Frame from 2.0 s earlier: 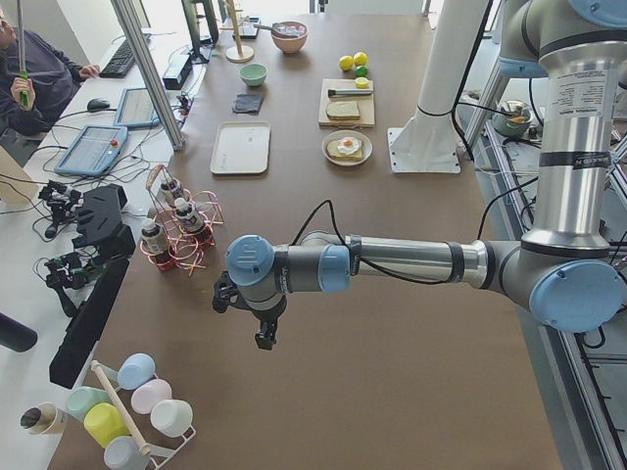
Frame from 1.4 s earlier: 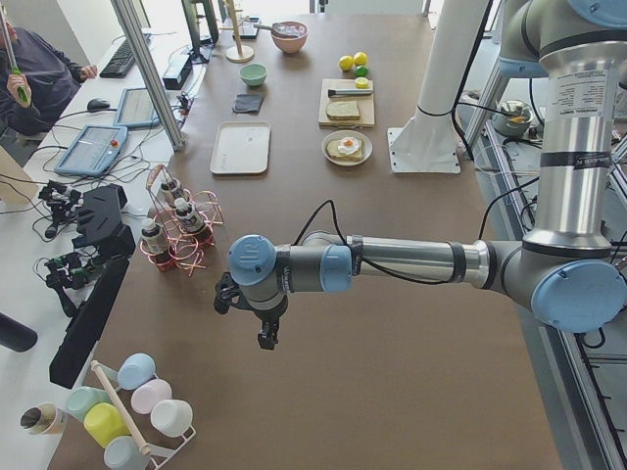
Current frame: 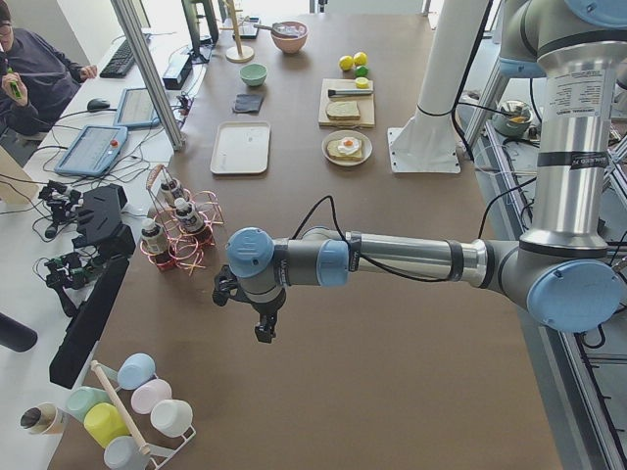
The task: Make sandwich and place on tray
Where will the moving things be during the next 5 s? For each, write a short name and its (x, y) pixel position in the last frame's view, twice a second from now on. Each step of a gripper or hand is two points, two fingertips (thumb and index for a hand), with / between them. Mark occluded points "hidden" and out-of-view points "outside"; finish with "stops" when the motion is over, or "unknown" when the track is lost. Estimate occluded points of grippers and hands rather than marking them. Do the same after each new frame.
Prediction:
robot's left gripper: (272, 334)/(281, 300) (267, 311)/(279, 278) (254, 267)/(266, 237) (251, 209)/(266, 183) (261, 178)/(276, 155) (282, 171)/(291, 150) (303, 161)/(310, 142) (310, 156)/(316, 136) (309, 152)/(315, 132) stops
robot's right gripper: (322, 14)/(326, 6) (320, 13)/(322, 5) (316, 13)/(316, 7) (317, 16)/(315, 14) (315, 30)/(313, 27) (316, 50)/(315, 45) (328, 64)/(327, 58) (340, 84)/(340, 78) (342, 100)/(341, 93) (346, 106)/(345, 99) (349, 108)/(348, 103)

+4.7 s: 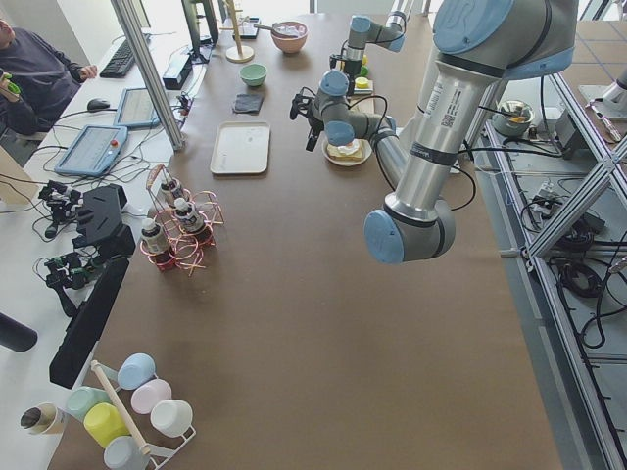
robot's left gripper: (308, 151)/(314, 131) (308, 151)/(314, 132) (308, 151)/(314, 131) (308, 151)/(314, 131) (308, 152)/(315, 133) (308, 159)/(315, 140) (308, 161)/(315, 142) stops
robot's right gripper: (348, 107)/(346, 101) (350, 108)/(349, 103) (350, 107)/(349, 105) (348, 101)/(348, 101) (343, 96)/(343, 96) (347, 112)/(347, 112) (353, 128)/(353, 128) (355, 134)/(355, 134) (357, 137)/(357, 136) (352, 136)/(351, 131) (325, 114)/(326, 105)

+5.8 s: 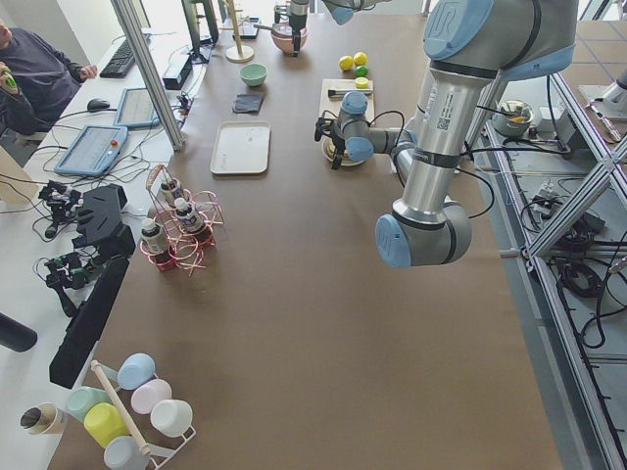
plain bread slice: (345, 144) (345, 144) (345, 144) (345, 144) (342, 142) (332, 137) (293, 131) (271, 131) (259, 135) (247, 139) (242, 141)
round white plate: (347, 149) (347, 149) (347, 149) (347, 149) (345, 147) (335, 142) (296, 135) (273, 135) (260, 139) (248, 144) (242, 145)
bread slice with fried egg: (346, 148) (346, 148) (346, 148) (346, 148) (343, 147) (333, 142) (294, 135) (271, 135) (259, 139) (248, 144) (242, 145)
hand on the right: (90, 75)/(97, 72) (90, 75)/(97, 72) (90, 75)/(97, 72) (90, 75)/(97, 72) (71, 65)/(76, 60) (21, 36)/(19, 29) (17, 30)/(10, 30) (16, 31)/(6, 35) (18, 36)/(5, 43) (19, 42)/(4, 50) (15, 40)/(3, 42)
robot's left gripper: (334, 170)/(338, 151) (339, 172)/(341, 156) (342, 171)/(342, 166) (345, 170)/(346, 165) (348, 166)/(348, 165) (333, 159)/(333, 158) (297, 150)/(297, 149) (262, 148)/(262, 147) (240, 152)/(241, 151) (235, 154)/(237, 150) (230, 154)/(236, 140)
robot's right gripper: (295, 57)/(294, 45) (294, 34)/(293, 22) (296, 30)/(296, 19) (297, 30)/(297, 18) (297, 30)/(297, 19) (297, 31)/(297, 19) (300, 30)/(301, 18) (305, 21)/(306, 10) (311, 12)/(311, 1) (316, 10)/outside (317, 10)/outside

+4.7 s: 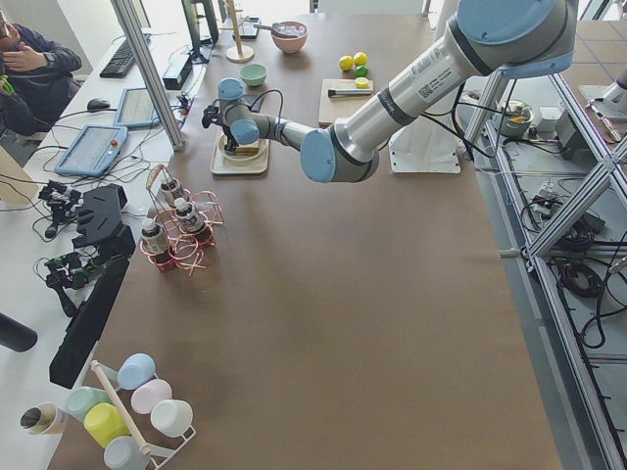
hand on the right: (20, 44)/(4, 54) (12, 36)/(2, 32) stops
robot's left gripper: (232, 156)/(237, 146) (234, 155)/(243, 137) (252, 167)/(261, 146) (240, 210)/(255, 188) (217, 263)/(240, 238) (233, 348)/(257, 315) (249, 376)/(267, 337) (251, 366)/(266, 328) (252, 355)/(265, 317) stops

